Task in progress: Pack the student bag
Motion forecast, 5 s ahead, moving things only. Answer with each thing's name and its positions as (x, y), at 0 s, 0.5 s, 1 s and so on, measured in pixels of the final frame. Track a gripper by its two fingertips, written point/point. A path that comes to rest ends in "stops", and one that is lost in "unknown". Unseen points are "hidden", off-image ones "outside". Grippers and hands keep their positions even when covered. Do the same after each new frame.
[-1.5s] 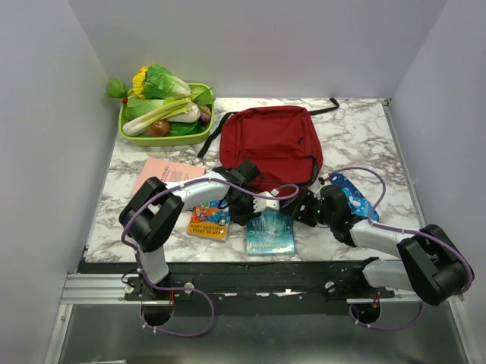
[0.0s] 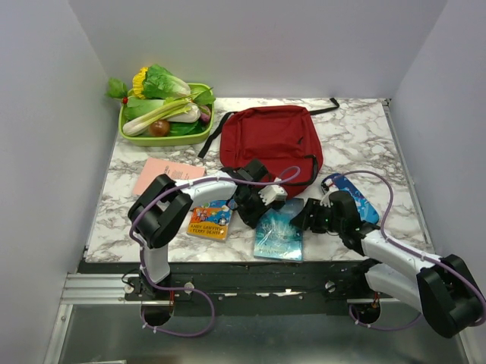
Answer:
teal book: (279, 230) (285, 229) (290, 229) (285, 229) (279, 230) (297, 227) (315, 224) (324, 222) (326, 221) (331, 220) (311, 224)
blue pencil case: (352, 199) (352, 199) (352, 199) (353, 199) (354, 199) (354, 199) (355, 200) (355, 201) (356, 201) (360, 200) (363, 198)
robot's left gripper: (255, 225)/(256, 227) (265, 221)/(266, 224) (267, 221)/(268, 223) (264, 220)/(266, 223) (253, 229)/(255, 232) (246, 234)/(247, 236) (278, 210)/(280, 212) (275, 196)/(277, 200) stops
robot's right gripper: (290, 222)/(301, 224) (296, 218)/(311, 222) (296, 216)/(315, 222) (290, 214)/(309, 220) (279, 207)/(292, 211) (278, 205)/(283, 206) (273, 229)/(274, 229) (306, 204)/(325, 211) (328, 210)/(347, 221) (337, 197)/(355, 210) (320, 200)/(336, 213)

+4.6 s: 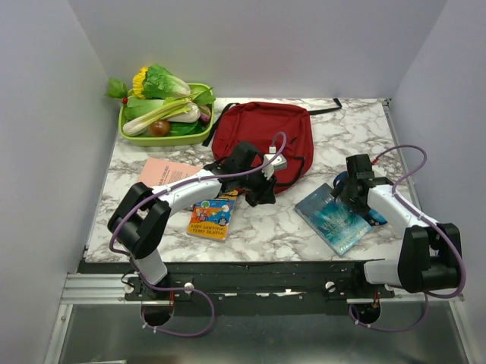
teal book: (333, 219) (302, 225) (294, 229) (284, 231) (274, 232) (274, 233) (272, 233) (267, 237) (264, 239) (264, 233) (258, 228)
robot's left gripper: (273, 196)/(275, 201) (272, 197)/(275, 201) (264, 204)/(266, 210) (258, 217)/(259, 222) (249, 218)/(250, 223) (241, 215)/(243, 219) (240, 224)/(242, 228) (236, 229)/(238, 233) (232, 234)/(235, 237) (232, 234)/(234, 236) (280, 208)/(282, 210)
robot's right gripper: (337, 197)/(355, 210) (309, 203)/(324, 217) (307, 208)/(324, 221) (297, 223)/(310, 235) (290, 229)/(303, 238) (286, 214)/(298, 221) (274, 209)/(286, 214) (275, 215)/(282, 219) (274, 219)/(279, 225) (275, 224)/(279, 228) (269, 236)/(271, 236)

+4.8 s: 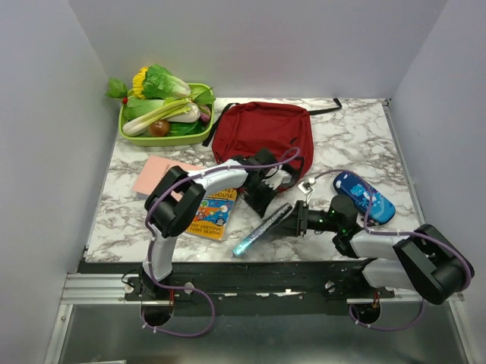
teal book: (264, 229) (260, 230) (261, 231) (259, 233) (257, 241) (257, 244) (258, 244) (263, 241) (268, 238) (270, 237) (274, 232)
robot's left gripper: (260, 215)/(262, 217) (283, 207)/(285, 209) (280, 209)/(282, 210) (278, 208)/(280, 210) (278, 207)/(279, 209) (277, 207)/(279, 208) (282, 166)/(286, 172) (265, 181)/(268, 193) (264, 166)/(269, 180) (264, 170)/(266, 184) (271, 168)/(271, 168)
robot's right gripper: (270, 230)/(271, 229) (270, 237)/(275, 237) (271, 231)/(276, 232) (273, 226)/(278, 229) (274, 225)/(280, 229) (276, 229)/(279, 231) (277, 229)/(279, 231) (282, 222)/(285, 224) (286, 220)/(288, 222) (288, 220)/(291, 222) (290, 217)/(293, 219)

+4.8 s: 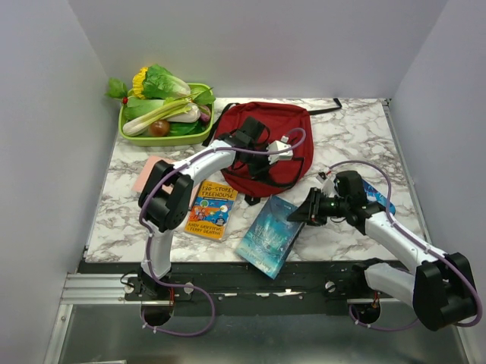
teal book: (271, 236) (279, 225) (283, 214) (288, 196) (293, 178) (298, 163) (288, 177) (280, 172) (280, 177) (282, 180) (282, 181)
red backpack: (264, 148) (269, 151) (270, 151) (270, 153) (269, 156) (269, 160) (270, 169) stops
robot's left gripper: (267, 174)/(267, 174) (277, 145)/(277, 145) (276, 147)/(276, 147) (275, 152)/(275, 152) (276, 157)/(276, 157) (289, 151)/(289, 151) (296, 158)/(296, 158) (296, 160)/(296, 160) (290, 158)/(290, 158) stops
robot's right gripper: (289, 218)/(292, 220) (297, 210)/(300, 212) (305, 202)/(307, 205) (312, 190)/(312, 194) (316, 179)/(315, 183) (321, 154)/(321, 159) (303, 174)/(304, 178) (282, 163)/(284, 167) (288, 171)/(302, 182) (295, 195)/(303, 199) (300, 196)/(300, 196)

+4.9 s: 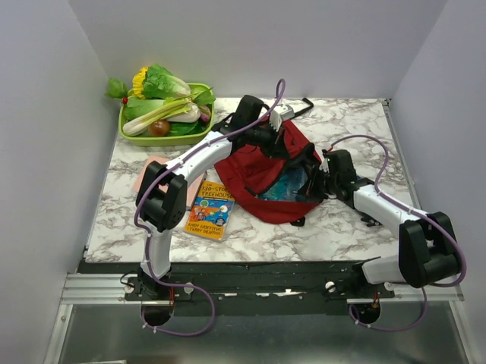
teal book: (282, 180) (281, 181) (276, 174) (275, 174) (274, 170) (276, 170) (276, 171) (273, 173) stops
yellow Treehouse book: (210, 211) (210, 211) (210, 209) (210, 209) (210, 209) (209, 209) (205, 208) (207, 213) (222, 231) (248, 245) (255, 246)
red backpack: (269, 168) (268, 168) (263, 162) stops
robot's left gripper: (290, 156)/(290, 156) (290, 155)/(290, 155) (289, 156)/(289, 156) (287, 158)/(287, 158) (276, 151)/(276, 151) (269, 151)/(269, 151) (266, 154)/(266, 154) stops
robot's right gripper: (299, 192)/(299, 192) (301, 203)/(301, 203) (295, 183)/(295, 183) (298, 177)/(305, 179) (249, 229)/(262, 228) (204, 235)/(225, 234) (209, 226)/(222, 228) (214, 223)/(214, 223) (243, 238)/(243, 238) (278, 245)/(278, 245) (283, 226)/(283, 226)

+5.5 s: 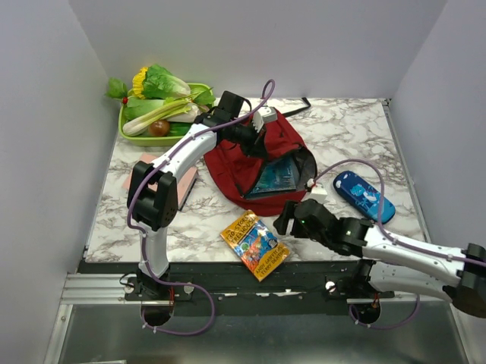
yellow Treehouse book: (255, 246) (255, 246) (246, 247) (254, 248) (278, 223) (293, 194) (282, 192) (278, 186) (274, 182) (273, 181) (255, 168)
robot's right gripper: (275, 222)/(295, 223) (250, 227)/(272, 222) (254, 228)/(254, 228) (265, 229)/(265, 229) (296, 202)/(296, 202) (315, 177)/(315, 177) (296, 177)/(296, 177) (299, 169)/(299, 169) (295, 189)/(301, 196) (289, 198)/(290, 199) (274, 180)/(274, 180)

